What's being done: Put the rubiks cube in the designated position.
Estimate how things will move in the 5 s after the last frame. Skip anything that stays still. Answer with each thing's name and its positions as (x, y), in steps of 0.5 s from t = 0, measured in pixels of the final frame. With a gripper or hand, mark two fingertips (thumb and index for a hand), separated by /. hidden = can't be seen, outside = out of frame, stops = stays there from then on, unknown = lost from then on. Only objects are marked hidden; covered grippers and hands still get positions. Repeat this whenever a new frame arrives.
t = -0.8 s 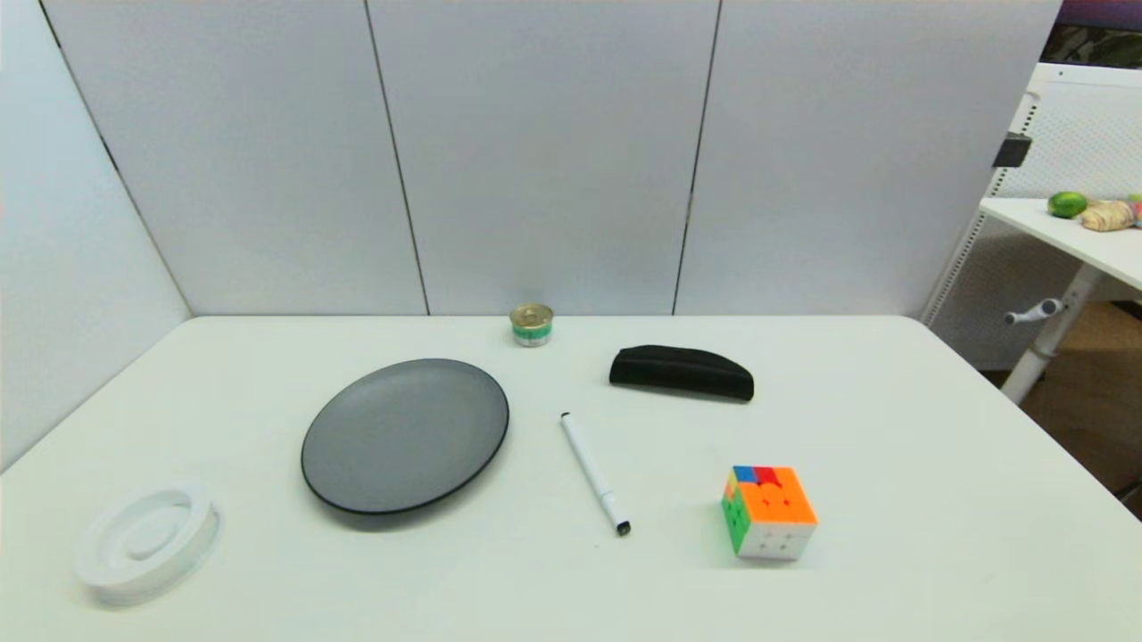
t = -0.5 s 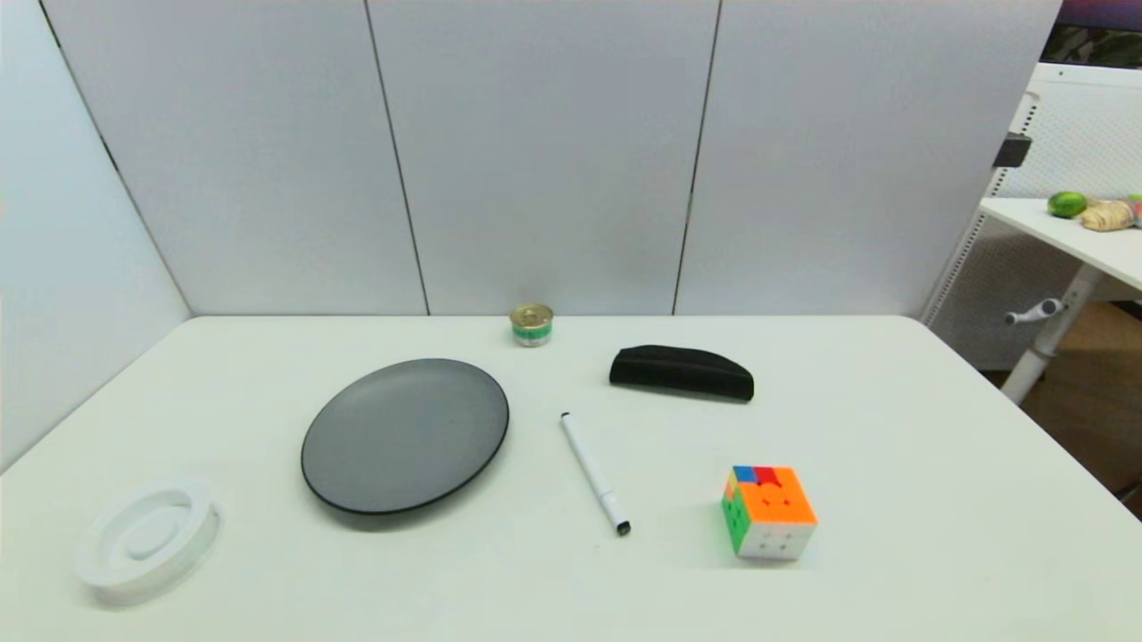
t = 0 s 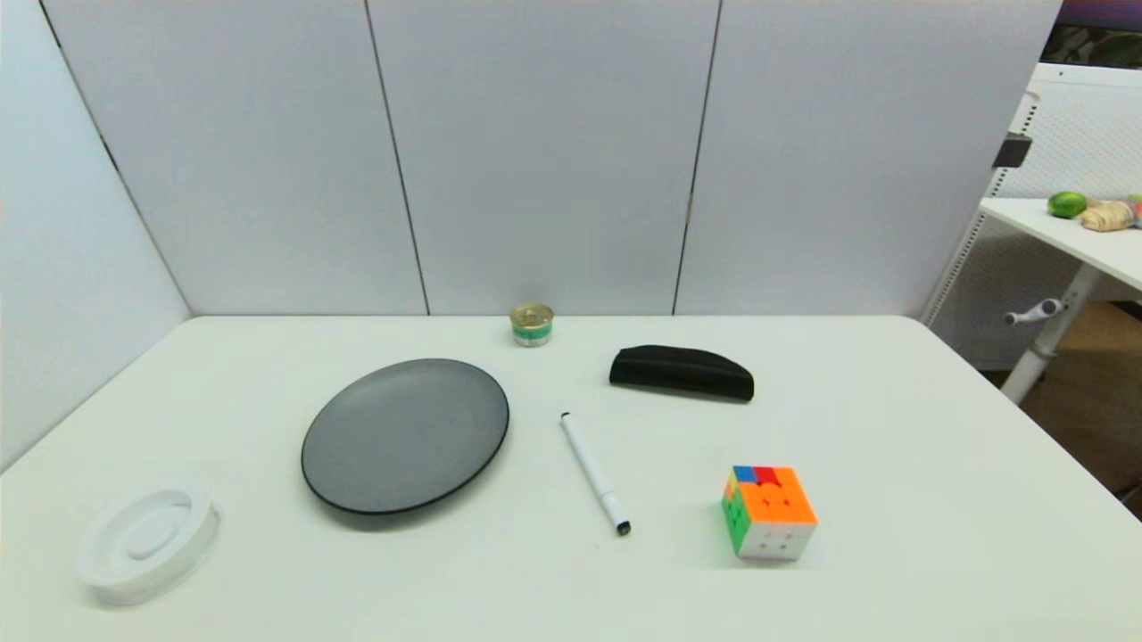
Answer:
rubiks cube: (769, 512) (769, 512) (769, 512) (769, 512) (769, 512) (769, 512) (769, 512) (771, 505) (774, 497) (653, 378) (525, 281)
green lime: (1067, 203) (1067, 203) (1067, 203) (1071, 199) (1095, 172) (1124, 143) hidden hidden hidden hidden hidden
human hand: outside outside outside (1105, 188)/(1085, 180) (1097, 177)/(1102, 159) (1122, 155)/(1133, 134) outside outside outside outside outside
robot's left gripper: outside outside/(107, 546) (368, 228)/(427, 309) (614, 302)/(656, 386) (703, 369)/(750, 463) (732, 425)/(777, 532) (751, 449)/(795, 556) (754, 469)/(790, 557) (756, 482)/(780, 539) (681, 357)/(705, 398) (497, 272)/(521, 296)

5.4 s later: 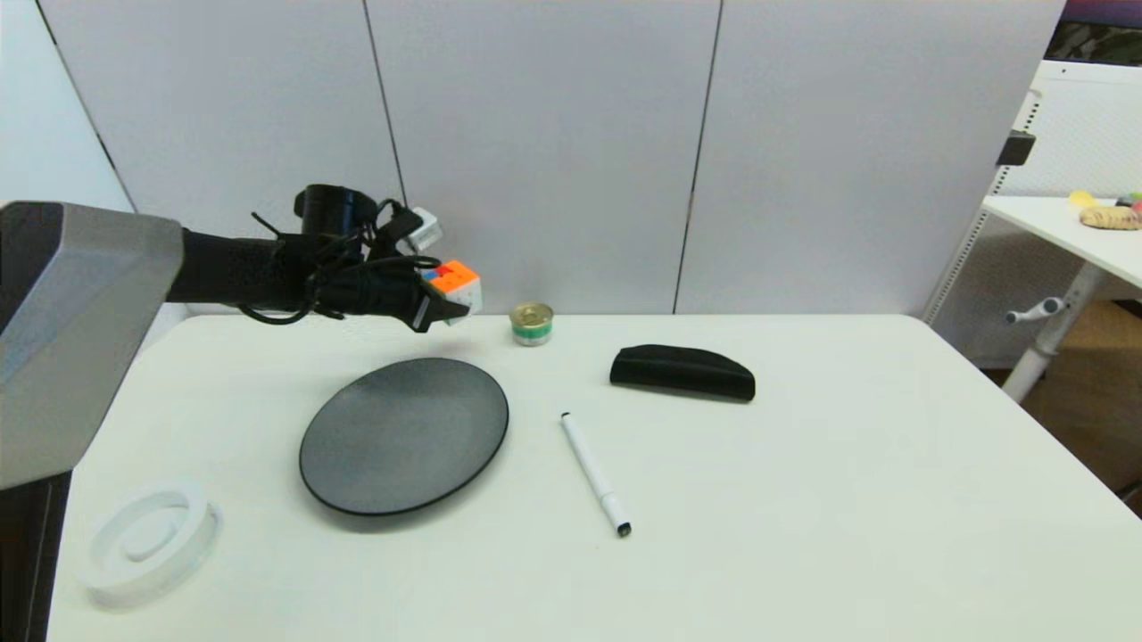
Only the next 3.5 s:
rubiks cube: (451, 291) (443, 328) stops
robot's left gripper: (444, 291)/(467, 309) (434, 309)/(462, 330) (417, 285)/(455, 313) (264, 288)/(341, 330) outside/(148, 470) outside/(40, 630) outside outside

